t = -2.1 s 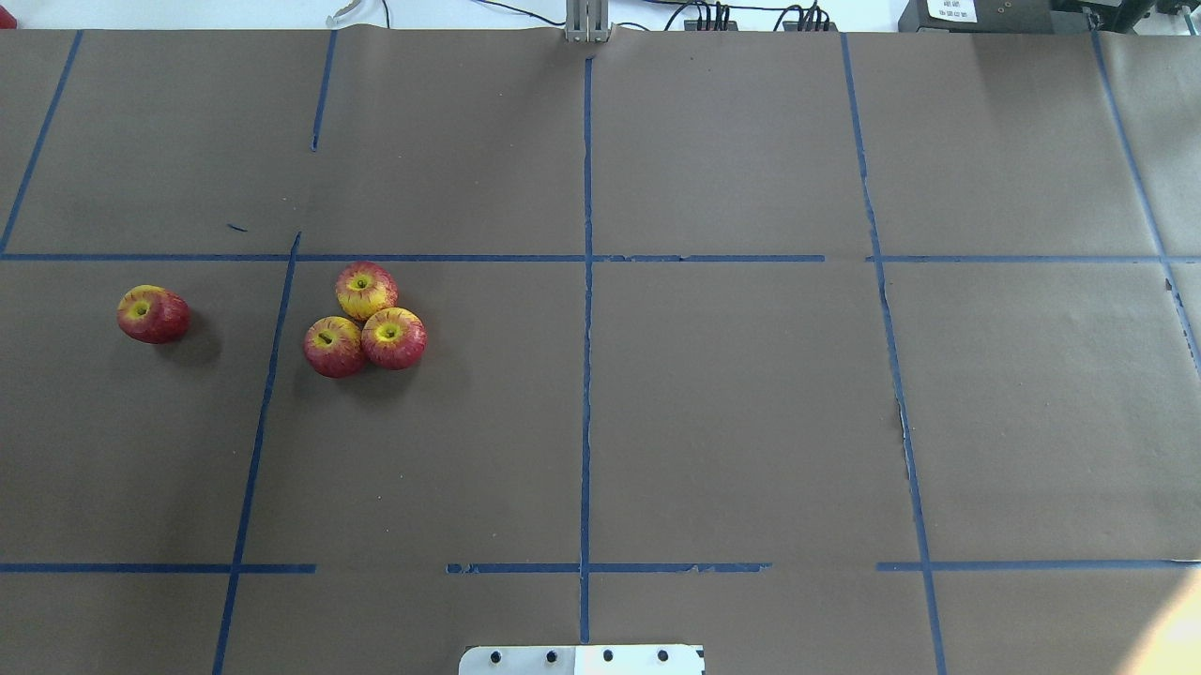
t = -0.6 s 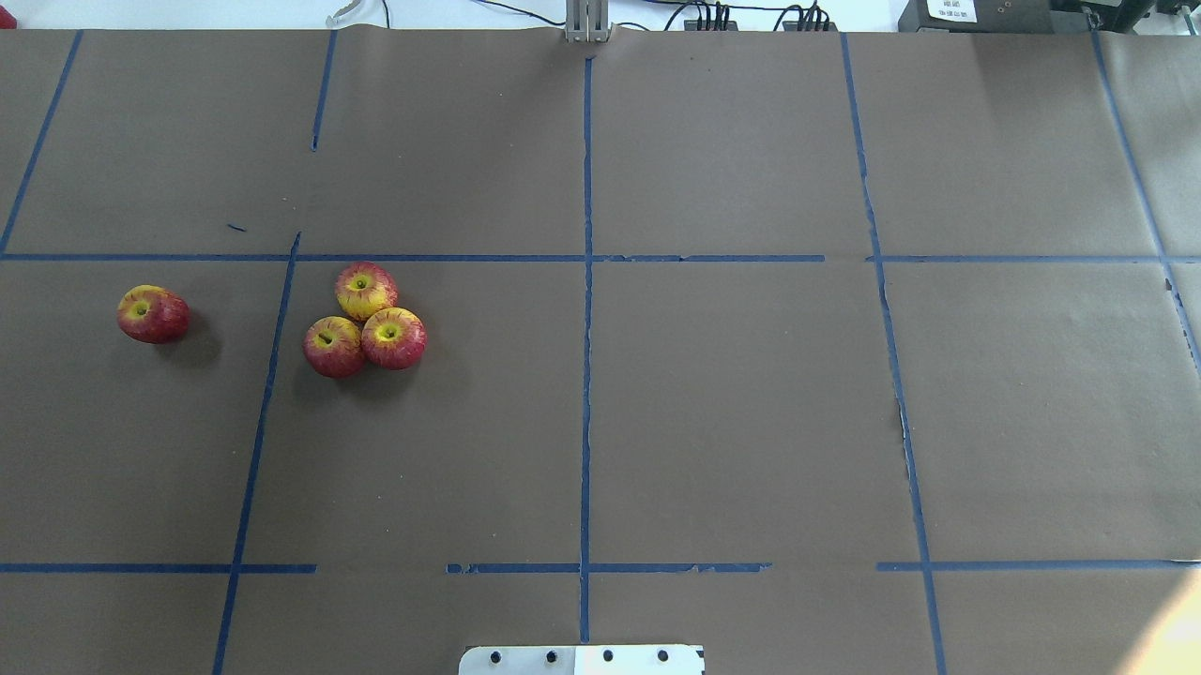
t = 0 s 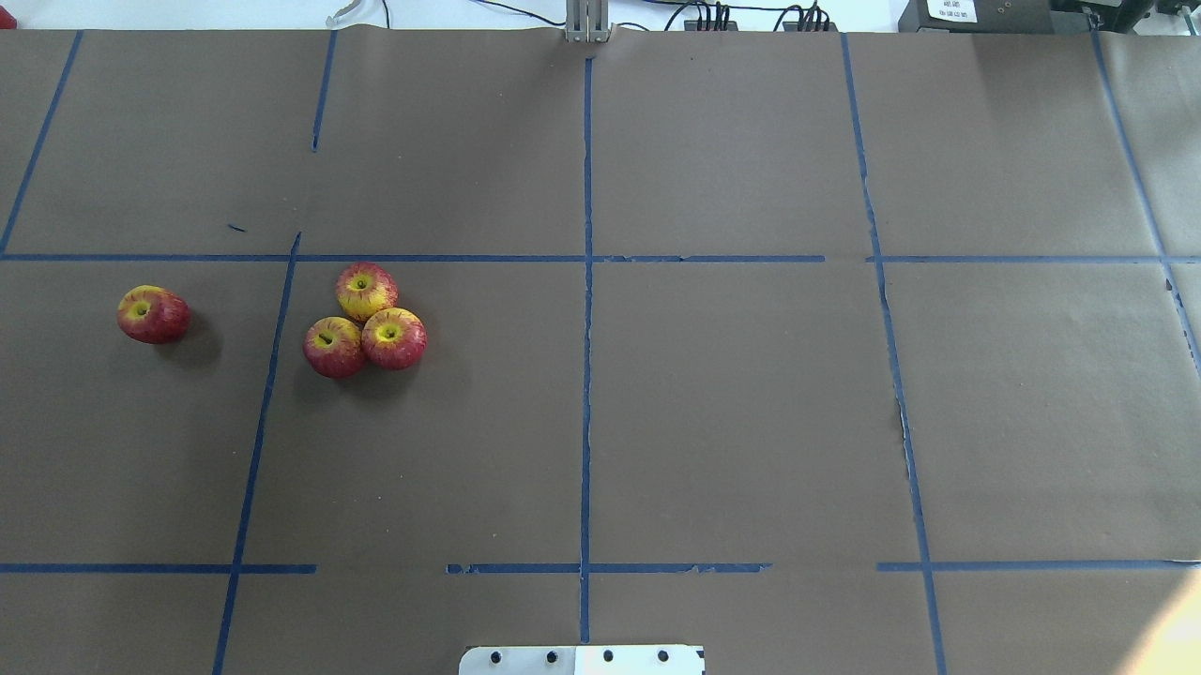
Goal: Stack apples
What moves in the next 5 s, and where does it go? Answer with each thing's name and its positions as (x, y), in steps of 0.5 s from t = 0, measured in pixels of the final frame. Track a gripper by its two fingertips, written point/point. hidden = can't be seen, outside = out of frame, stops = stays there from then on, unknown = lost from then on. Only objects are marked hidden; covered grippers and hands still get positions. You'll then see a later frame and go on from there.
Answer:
red-yellow apple: (154, 313) (154, 313) (154, 313) (154, 313) (154, 313) (154, 313) (154, 313) (158, 313) (148, 301) (182, 288) (246, 279)
robot's left gripper: outside (22, 283)/(97, 288) (75, 298)/(144, 302) (106, 301)/(173, 303) (114, 308)/(180, 311) (121, 312)/(187, 315) (122, 314)/(186, 317) (139, 314)/(190, 316) (131, 298)/(184, 301) (88, 251)/(152, 255) (209, 265)/(270, 262)

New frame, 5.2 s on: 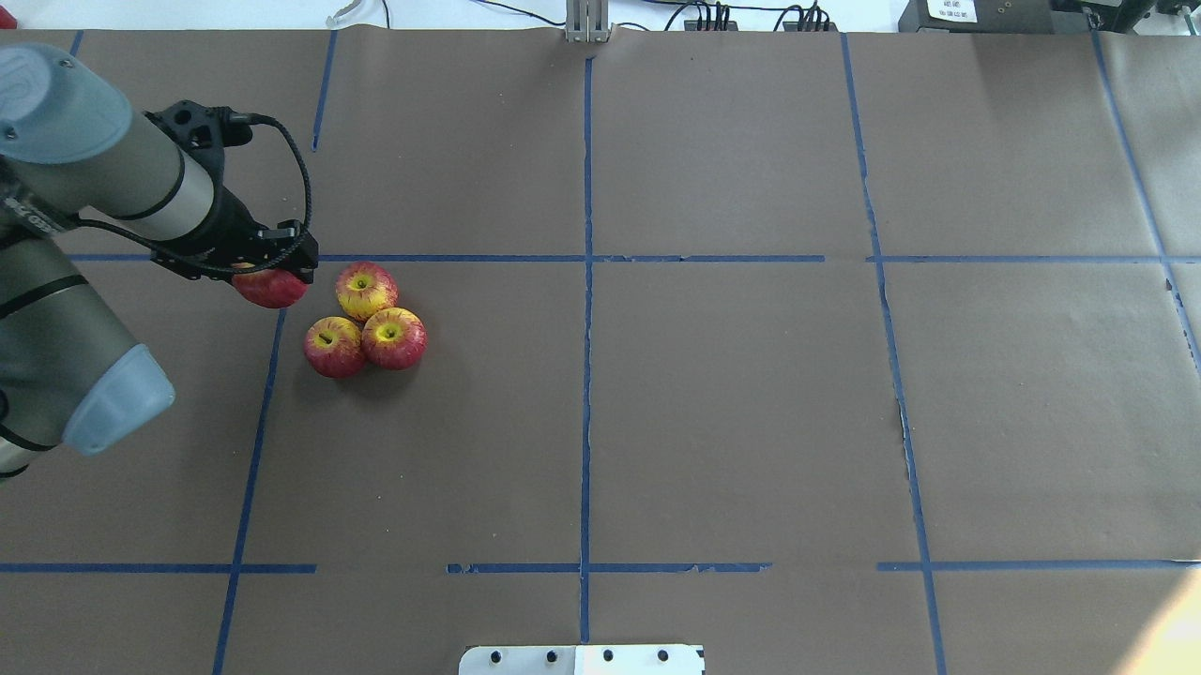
red-yellow apple: (268, 276) (326, 302) (342, 310) stops
robot's left gripper: (246, 281)/(306, 277) (306, 312)/(363, 306) (324, 316)/(380, 310) (319, 318)/(374, 313) (318, 319)/(374, 313) (319, 318)/(374, 313) (318, 318)/(376, 312) (313, 317)/(379, 310) (303, 306)/(376, 298) (264, 256)/(341, 246) (124, 179)/(207, 184)

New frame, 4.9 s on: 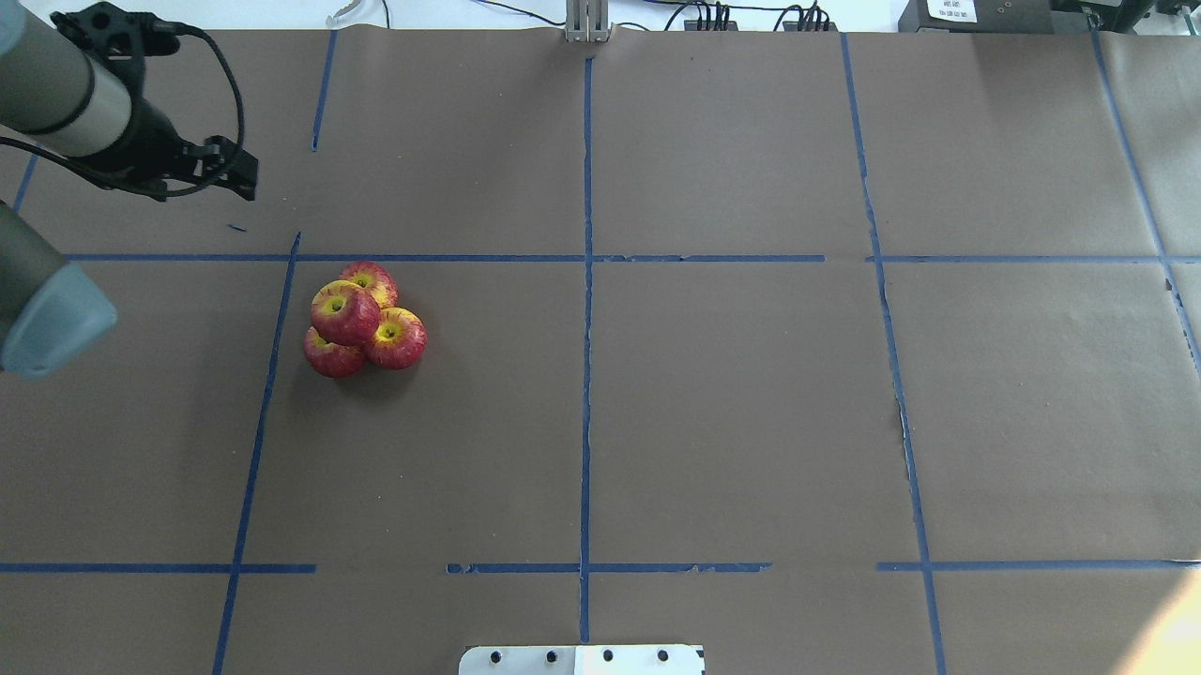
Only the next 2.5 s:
robot's left gripper: (167, 194)/(248, 195) outside outside outside outside outside

